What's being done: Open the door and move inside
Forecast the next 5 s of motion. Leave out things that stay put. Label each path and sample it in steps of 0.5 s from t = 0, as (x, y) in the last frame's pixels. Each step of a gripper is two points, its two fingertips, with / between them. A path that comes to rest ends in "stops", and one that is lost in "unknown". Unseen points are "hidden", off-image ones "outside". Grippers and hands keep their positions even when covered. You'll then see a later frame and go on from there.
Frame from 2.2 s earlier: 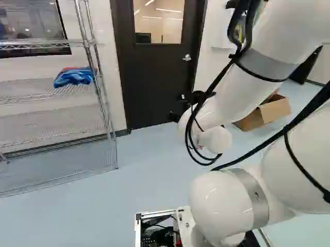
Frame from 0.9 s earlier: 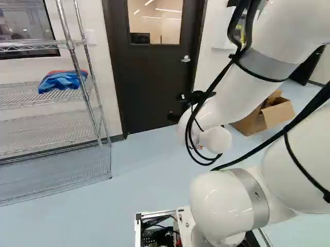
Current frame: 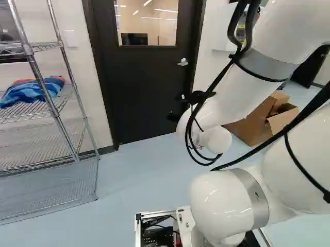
dark door with window: (146, 67) (142, 69) (145, 71) (145, 72) (142, 75) (137, 78) (134, 81) stops
robot's right gripper: (171, 112)/(193, 111) (171, 112)/(193, 111) (171, 112)/(193, 111) (171, 112)/(193, 111) (171, 112)/(193, 111) (171, 112)/(193, 111) (171, 112)/(193, 111) (171, 109)/(193, 108) (172, 100)/(194, 100) (172, 93)/(194, 93) (172, 86)/(193, 86)

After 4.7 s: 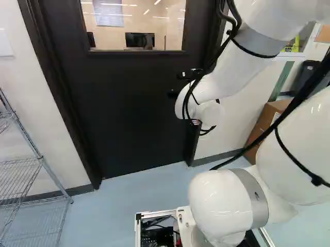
robot's right gripper: (172, 90)/(194, 90) (172, 83)/(193, 83) (171, 76)/(193, 76) (170, 71)/(191, 71) (168, 70)/(188, 69) (166, 72)/(186, 71) (166, 77)/(184, 76) (166, 82)/(184, 81) (165, 87)/(183, 86) (165, 90)/(183, 89) (167, 90)/(185, 89)

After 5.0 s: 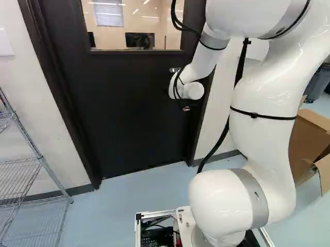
dark door with window: (133, 82) (133, 82) (131, 81) (130, 81) (128, 80) (127, 79) (126, 79) (125, 79) (122, 78) (120, 77) (119, 77)
robot's right gripper: (167, 90)/(185, 89) (172, 86)/(190, 88) (174, 83)/(191, 86) (173, 81)/(190, 84) (172, 79)/(188, 82) (171, 78)/(186, 81) (161, 81)/(177, 81) (151, 84)/(165, 81) (146, 83)/(161, 79) stops

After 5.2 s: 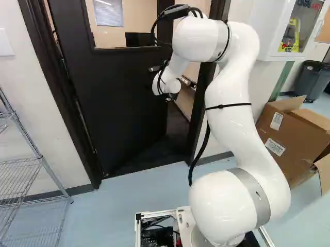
robot's right gripper: (147, 85)/(162, 81) (149, 87)/(165, 83) (152, 89)/(169, 86) (156, 90)/(173, 88) (159, 91)/(177, 89) (159, 91)/(179, 88) (161, 93)/(181, 89) (162, 95)/(183, 91) stops

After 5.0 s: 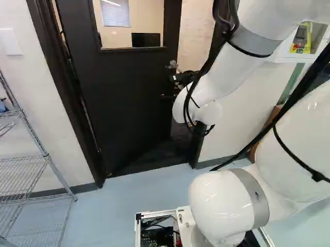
dark door with window: (124, 77) (129, 78) (134, 79) (138, 81) (139, 84) (140, 87) (140, 89) stops
robot's right gripper: (162, 95)/(183, 91) (162, 95)/(183, 91) (162, 95)/(183, 91) (162, 95)/(183, 91) (162, 95)/(183, 91) (162, 95)/(183, 91) (162, 95)/(183, 91) (163, 94)/(184, 91) (166, 92)/(187, 91) (166, 92)/(187, 94) (166, 94)/(186, 98)

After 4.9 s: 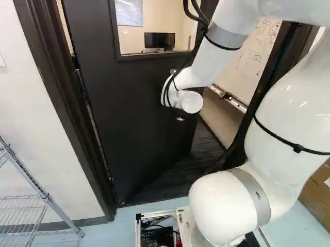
dark door with window: (141, 90) (140, 89) (137, 88) (133, 88) (130, 87) (126, 86) (123, 86) (120, 85) (117, 85) (111, 84) (108, 84)
robot's right gripper: (166, 94)/(186, 97) (165, 94)/(185, 99) (161, 93)/(180, 98) (156, 92)/(175, 96) (152, 90)/(170, 95) (148, 89)/(166, 93) (144, 88)/(161, 92) (138, 88)/(156, 90) (132, 88)/(150, 89) (125, 88)/(143, 88) (118, 89)/(136, 87)

